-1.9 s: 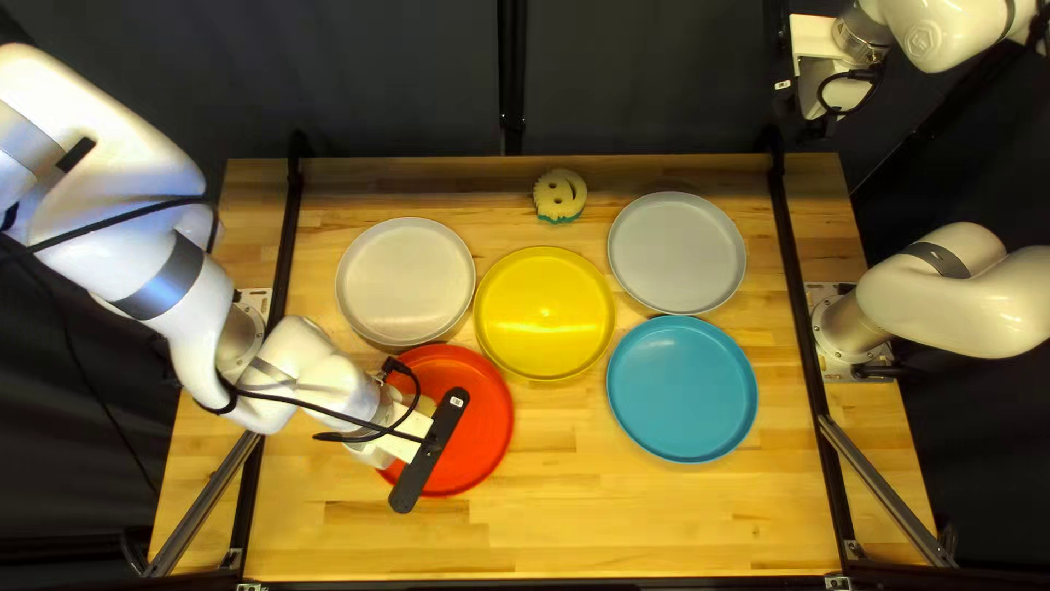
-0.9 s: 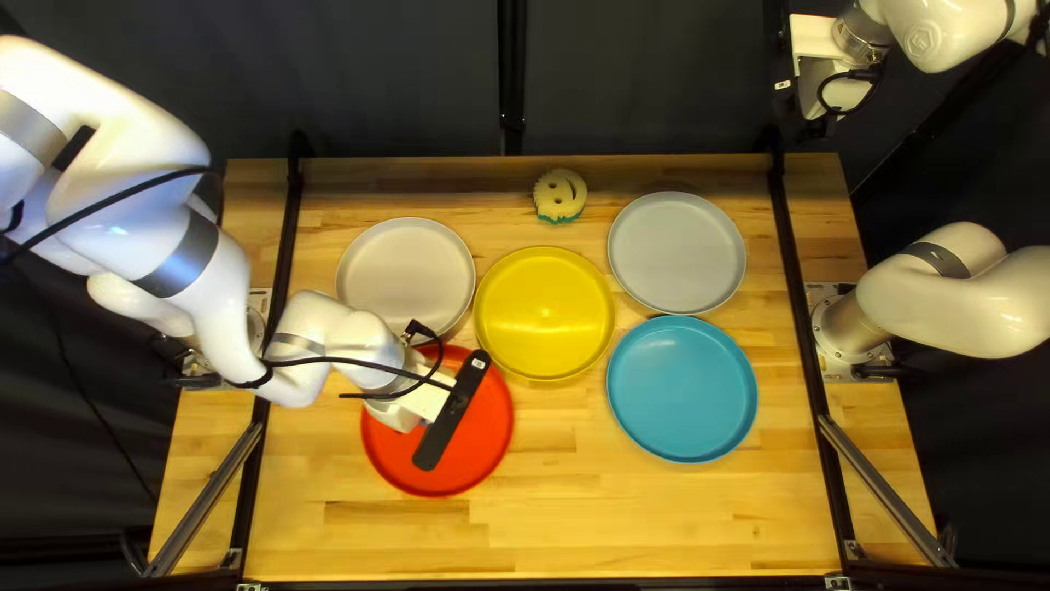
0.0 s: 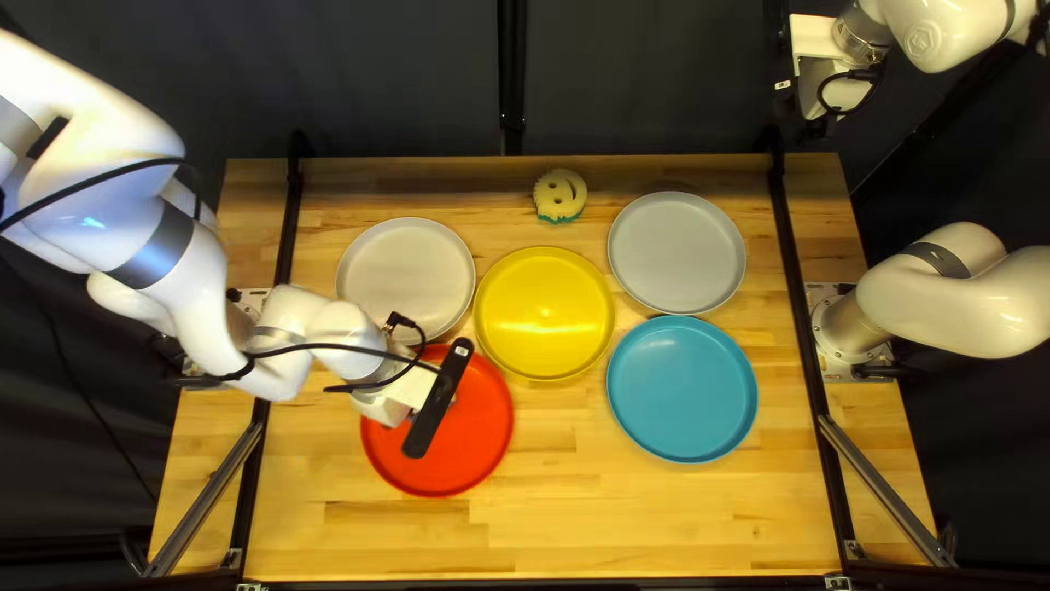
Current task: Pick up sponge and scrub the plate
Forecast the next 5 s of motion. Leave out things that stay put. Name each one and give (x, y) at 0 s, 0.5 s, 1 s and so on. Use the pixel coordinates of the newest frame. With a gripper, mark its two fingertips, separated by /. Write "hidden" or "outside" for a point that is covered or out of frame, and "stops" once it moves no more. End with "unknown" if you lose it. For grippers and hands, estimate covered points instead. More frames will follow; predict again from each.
robot's left gripper: (410, 409)/(410, 409) (420, 398)/(420, 398) (395, 423)/(395, 423) (402, 402)/(402, 402) (419, 398)/(419, 398) (414, 441)/(414, 441) (415, 428)/(415, 428) (421, 410)/(421, 410) (417, 462)/(417, 462) (436, 421)/(436, 421) (437, 428)/(437, 428)

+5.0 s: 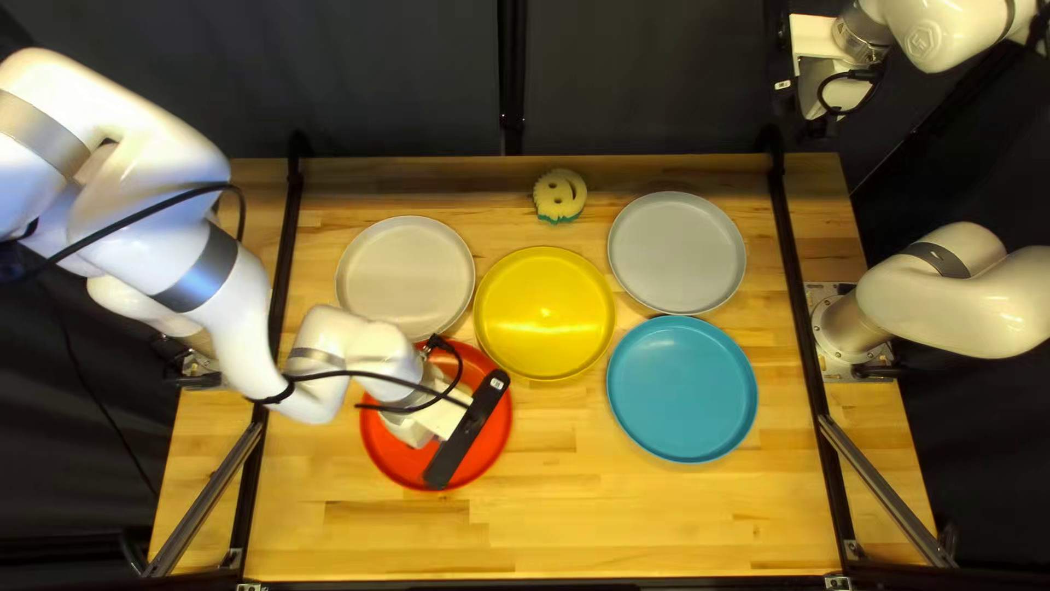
robot's left gripper: (438, 427)/(438, 427) (413, 457)/(413, 457) (449, 446)/(449, 446) (418, 448)/(418, 448) (402, 450)/(402, 450) (448, 420)/(448, 420) (407, 423)/(407, 423) (413, 409)/(413, 409) (438, 393)/(438, 393) (413, 350)/(413, 350) (395, 316)/(395, 316)

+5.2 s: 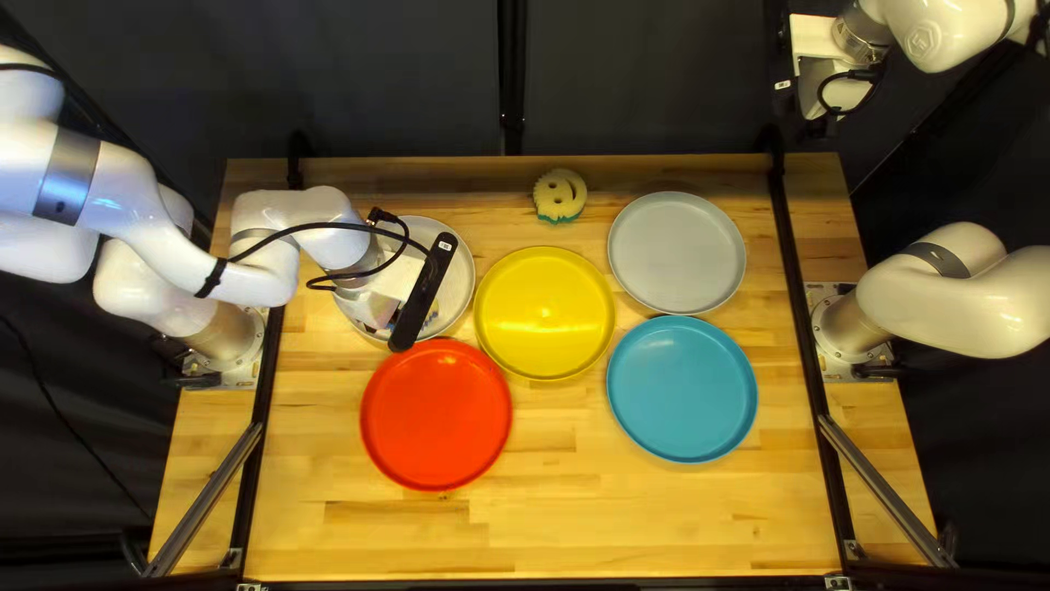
yellow and blue sponge: (410, 304) (404, 307) (411, 303) (415, 305) (407, 306) (417, 299) (404, 293) (406, 288) (425, 282) (411, 279) (404, 278)
robot's left gripper: (395, 316)/(395, 316) (388, 316)/(388, 316) (390, 307)/(390, 307) (409, 311)/(409, 311) (380, 313)/(380, 313) (408, 304)/(408, 304) (392, 301)/(392, 301) (370, 298)/(370, 298) (414, 290)/(414, 290) (401, 287)/(401, 287) (374, 289)/(374, 289)

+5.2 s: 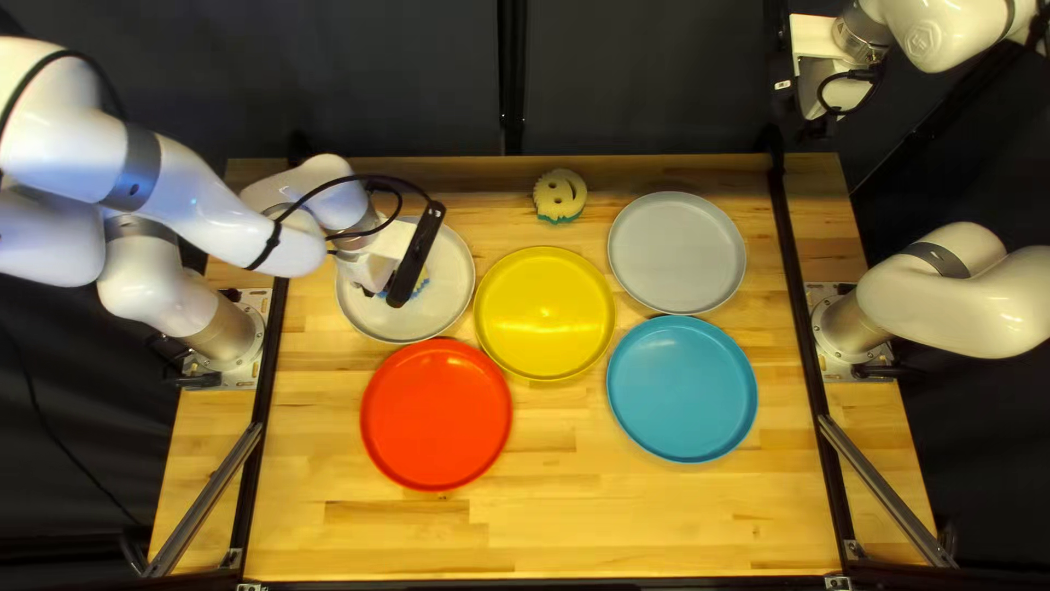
yellow and blue sponge: (402, 277) (397, 264) (397, 253) (418, 259) (427, 265) (413, 253) (411, 253) (409, 253) (417, 264) (435, 286) (404, 266)
robot's left gripper: (388, 287)/(388, 287) (405, 271)/(405, 271) (384, 263)/(384, 263) (414, 270)/(414, 270) (416, 271)/(416, 271) (408, 267)/(408, 267) (429, 288)/(429, 288) (398, 263)/(398, 263) (402, 274)/(402, 274) (431, 302)/(431, 302) (389, 273)/(389, 273)

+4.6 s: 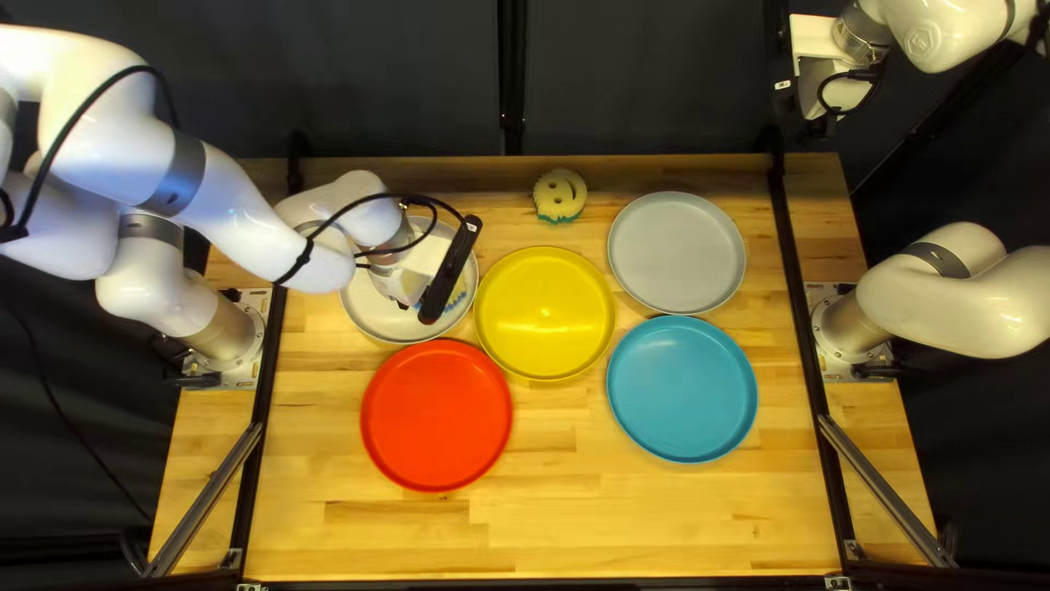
yellow and blue sponge: (438, 291) (392, 259) (394, 284) (385, 296) (381, 273) (392, 304) (391, 282) (397, 276) (407, 297) (407, 281) (407, 277)
robot's left gripper: (425, 297)/(425, 297) (380, 270)/(380, 270) (380, 295)/(380, 295) (370, 306)/(370, 306) (367, 284)/(367, 284) (377, 315)/(377, 315) (383, 302)/(383, 302) (381, 274)/(381, 274) (393, 313)/(393, 313) (391, 288)/(391, 288) (387, 272)/(387, 272)

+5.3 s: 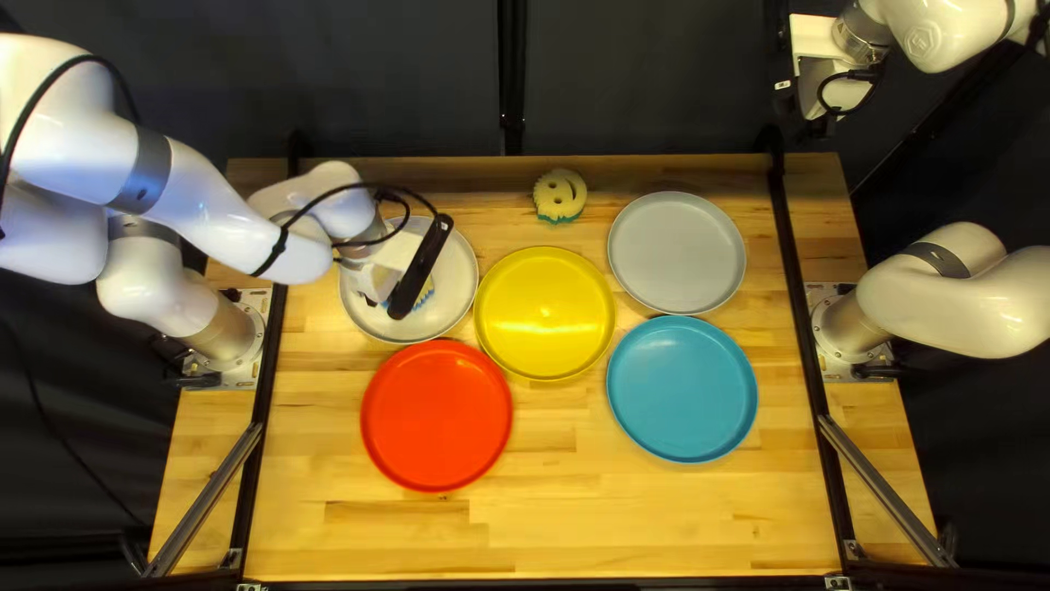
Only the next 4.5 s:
yellow and blue sponge: (410, 289) (412, 277) (413, 265) (422, 294) (420, 285) (428, 270) (430, 272) (417, 262) (420, 270) (425, 280)
robot's left gripper: (394, 297)/(394, 297) (404, 312)/(404, 312) (400, 268)/(400, 268) (408, 305)/(408, 305) (404, 295)/(404, 295) (413, 266)/(413, 266) (430, 295)/(430, 295) (401, 269)/(401, 269) (426, 281)/(426, 281) (422, 298)/(422, 298)

